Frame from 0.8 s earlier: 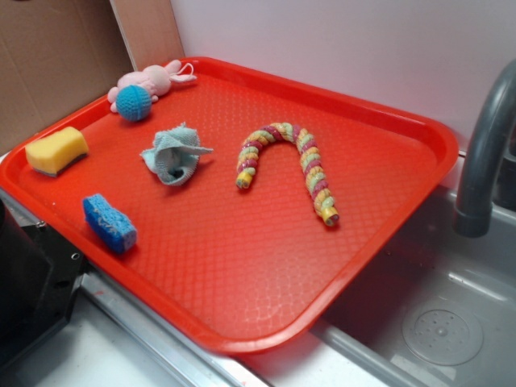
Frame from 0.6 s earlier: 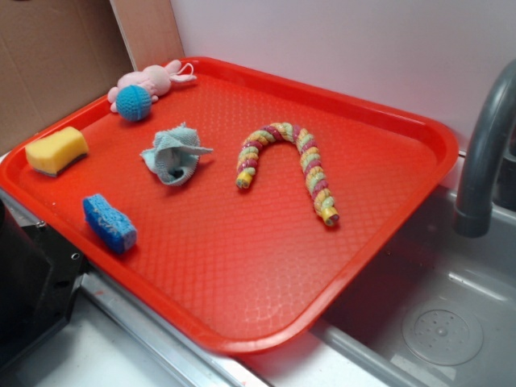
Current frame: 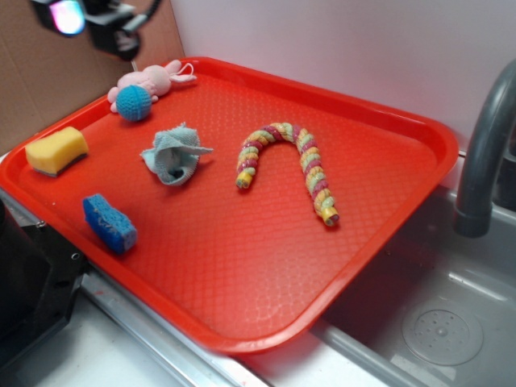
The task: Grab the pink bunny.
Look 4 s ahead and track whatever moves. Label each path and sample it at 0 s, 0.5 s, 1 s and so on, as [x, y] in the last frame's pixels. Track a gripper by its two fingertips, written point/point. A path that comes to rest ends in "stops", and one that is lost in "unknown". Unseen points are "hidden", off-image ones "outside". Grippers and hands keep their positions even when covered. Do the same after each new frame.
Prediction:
pink plush bunny: [148, 84] [148, 84] [148, 84] [148, 84] [148, 84] [149, 83] [152, 82] [154, 80] [166, 55]
blue crocheted ball: [133, 102] [133, 102] [133, 102] [133, 102] [133, 102] [135, 103] [137, 103] [140, 103] [148, 117]
robot's right gripper: [83, 39]/[130, 56] [131, 61]/[169, 82] [129, 60]/[166, 81] [152, 74]/[189, 96] [131, 68]/[175, 81] [109, 72]/[154, 83] [126, 84]/[168, 95] [135, 88]/[167, 97] [144, 63]/[172, 72]

